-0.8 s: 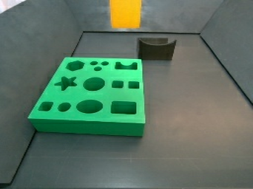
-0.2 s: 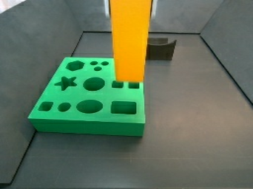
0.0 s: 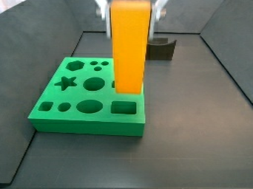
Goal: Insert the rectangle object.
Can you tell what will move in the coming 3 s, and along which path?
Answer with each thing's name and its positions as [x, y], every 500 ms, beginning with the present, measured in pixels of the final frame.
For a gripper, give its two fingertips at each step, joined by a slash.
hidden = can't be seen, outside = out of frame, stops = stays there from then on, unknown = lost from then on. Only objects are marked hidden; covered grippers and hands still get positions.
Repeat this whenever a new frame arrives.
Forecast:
orange rectangular block: [130, 47] [127, 72] [125, 71] [124, 72] [123, 82] [126, 92] [128, 95]
gripper: [145, 35]/[120, 35] [141, 64]/[118, 63] [139, 64]/[116, 64] [137, 64]/[115, 63] [136, 76]/[114, 76] [137, 90]/[117, 89] [140, 88]/[120, 88]

